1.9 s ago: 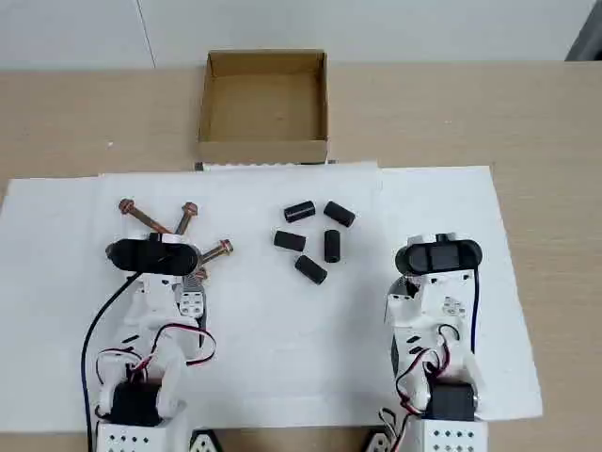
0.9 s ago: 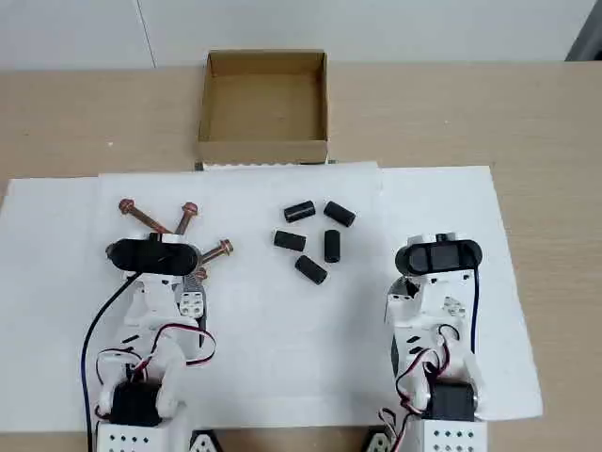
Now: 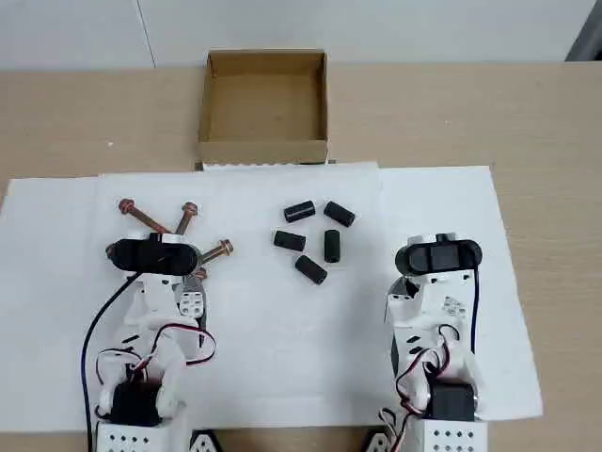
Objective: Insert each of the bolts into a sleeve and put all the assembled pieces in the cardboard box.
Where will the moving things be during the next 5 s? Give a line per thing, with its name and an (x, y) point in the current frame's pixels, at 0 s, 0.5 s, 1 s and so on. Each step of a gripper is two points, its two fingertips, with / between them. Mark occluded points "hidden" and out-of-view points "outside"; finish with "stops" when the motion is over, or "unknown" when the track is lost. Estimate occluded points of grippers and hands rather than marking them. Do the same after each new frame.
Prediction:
left gripper: (179, 253)/(189, 254) (179, 253)/(189, 254) (178, 253)/(188, 254) (174, 251)/(184, 252) (170, 241)/(180, 243) (166, 232)/(176, 234) (161, 226)/(172, 228) (154, 231)/(164, 233) (146, 236)/(156, 238) (147, 243)/(157, 245) (149, 249)/(159, 251)
right gripper: (406, 273)/(417, 272) (406, 273)/(417, 272) (406, 273)/(417, 272) (406, 273)/(417, 272) (406, 273)/(417, 272) (406, 273)/(417, 272) (406, 267)/(417, 266) (405, 238)/(416, 236) (405, 209)/(416, 207) (376, 206)/(392, 199) (343, 213)/(365, 198)

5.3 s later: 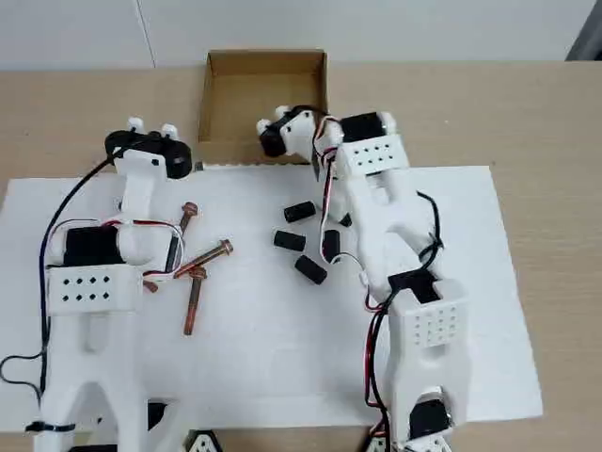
black cylindrical sleeve: (340, 214) (340, 214) (340, 214) hidden hidden hidden hidden hidden hidden (423, 254) (430, 266)
copper-colored bolt: (202, 259) (202, 259) (202, 259) (202, 259) (202, 259) (202, 259) (202, 259) (202, 259) (201, 260) hidden (179, 198)
left gripper: (150, 250)/(160, 252) (150, 250)/(160, 252) (149, 255)/(159, 258) (146, 263)/(158, 267) (143, 228)/(160, 236) (153, 227)/(183, 252) (174, 233)/(206, 262) (188, 240)/(217, 264) (201, 249)/(216, 264) (191, 233)/(201, 243) (178, 192)/(191, 198)
right gripper: (329, 218)/(353, 197) (332, 223)/(350, 204) (335, 220)/(347, 205) (343, 200)/(357, 187) (398, 213)/(416, 208) (428, 243)/(445, 244) (429, 253)/(447, 255) (428, 254)/(446, 256) (429, 253)/(447, 255) (419, 261)/(438, 258) (421, 275)/(442, 271)

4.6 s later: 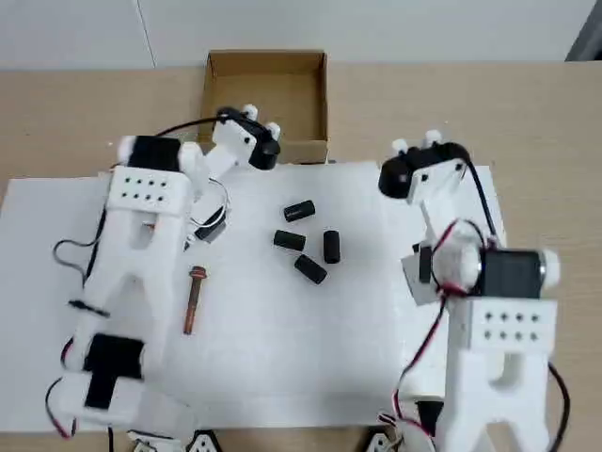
black cylindrical sleeve: (423, 254) (432, 269) (405, 272) (340, 265) (302, 281) (279, 291) (279, 292) (280, 291) (283, 290) (286, 288) (288, 288)
copper-colored bolt: hidden (179, 198) (208, 224) (207, 243) (239, 251) (258, 256) (260, 258) (262, 261) (267, 266) (272, 270) (277, 276)
left gripper: (188, 228)/(198, 238) (176, 184)/(190, 187) (202, 207)/(220, 210) (186, 223)/(206, 219) (217, 233)/(238, 229) (237, 238)/(258, 235) (239, 238)/(260, 235) (242, 239)/(263, 238) (246, 245)/(267, 243) (250, 250)/(271, 249) (252, 251)/(280, 253)
right gripper: (417, 263)/(435, 259) (422, 278)/(443, 274) (395, 276)/(417, 270) (329, 275)/(350, 263) (292, 291)/(312, 277) (270, 301)/(290, 285) (269, 301)/(289, 286) (270, 301)/(290, 286) (273, 299)/(293, 284) (276, 298)/(296, 282) (278, 298)/(298, 282)

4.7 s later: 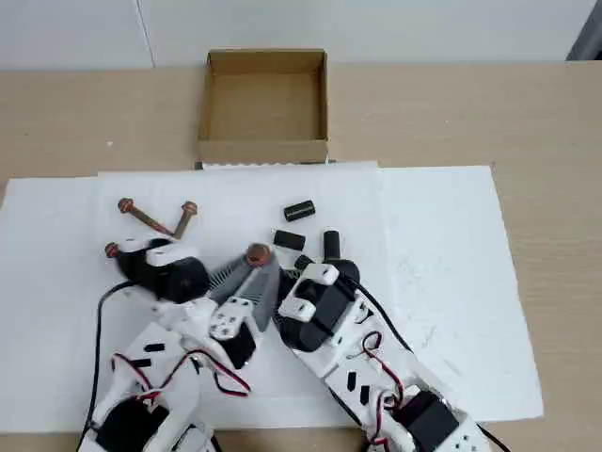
black cylindrical sleeve: (287, 287) (289, 288) (291, 289) (306, 274) (348, 265) (360, 207) (339, 115) (310, 77) (307, 110) hidden (302, 125)
copper-colored bolt: (274, 272) (280, 279) (286, 285) (303, 271) (347, 261) (359, 202) (338, 110) (309, 72) (306, 106) (301, 120) (301, 120)
left gripper: (252, 252)/(273, 251) (253, 250)/(285, 255) (253, 249)/(296, 258) (235, 237)/(253, 242) (190, 237)/(199, 237) (167, 241)/(177, 240) (169, 244)/(179, 244) stops
right gripper: (277, 298)/(297, 282) (279, 299)/(299, 282) (280, 299)/(300, 282) (295, 284)/(316, 269) (335, 269)/(358, 261) (347, 210)/(370, 207) (329, 123)/(350, 118) (302, 84)/(321, 79) (298, 115)/(316, 110) (293, 115)/(319, 108) (302, 154)/(324, 149)

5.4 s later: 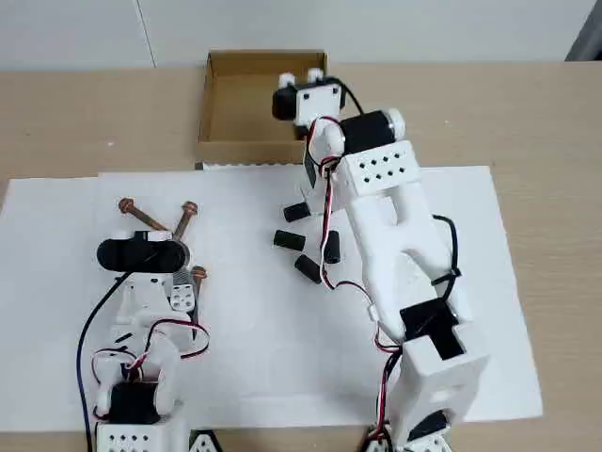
left gripper: (169, 245)/(180, 245) (169, 245)/(180, 245) (169, 245)/(180, 245) (169, 245)/(180, 245) (169, 245)/(180, 245) (169, 245)/(180, 245) (162, 243)/(172, 243) (150, 239)/(161, 240) (149, 229)/(160, 232) (157, 212)/(180, 222) (163, 214)/(191, 226)
right gripper: (313, 204)/(337, 202) (315, 232)/(341, 229) (316, 248)/(344, 244) (321, 248)/(343, 243) (326, 244)/(345, 238) (339, 216)/(359, 210) (372, 226)/(392, 223) (413, 271)/(433, 271) (437, 298)/(458, 299) stops

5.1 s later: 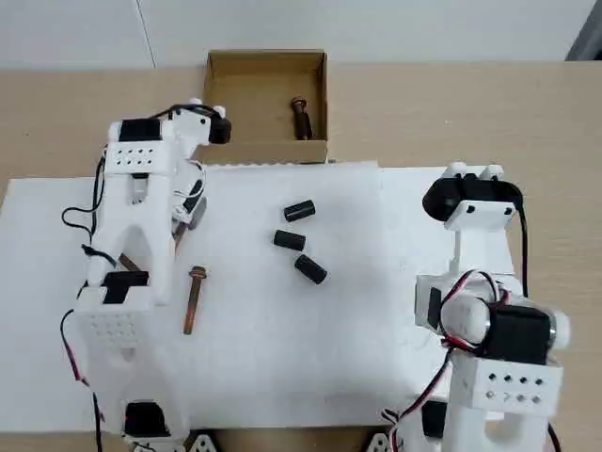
black cylindrical sleeve: hidden hidden hidden (448, 286) (452, 281) (450, 268) (408, 276) (363, 282) (331, 284) (299, 287) (291, 289)
copper-colored bolt: (181, 231) (180, 230) (180, 230) hidden (237, 137) (221, 189) (205, 245) (196, 257) (222, 250) (248, 243) (264, 251)
left gripper: (164, 215)/(193, 228) (170, 220)/(193, 230) (175, 211)/(187, 217) (179, 179)/(191, 185) (227, 132)/(242, 140) (219, 176)/(235, 184) (201, 228)/(220, 234) (185, 242)/(204, 242) (209, 238)/(229, 236) (233, 234)/(254, 229) (248, 241)/(268, 237)
right gripper: (437, 298)/(458, 299) (437, 298)/(458, 299) (437, 295)/(458, 297) (438, 289)/(459, 290) (439, 280)/(463, 280) (435, 265)/(461, 269) (396, 273)/(420, 270) (354, 285)/(374, 277) (320, 289)/(341, 278) (287, 292)/(309, 279) (280, 295)/(301, 282)

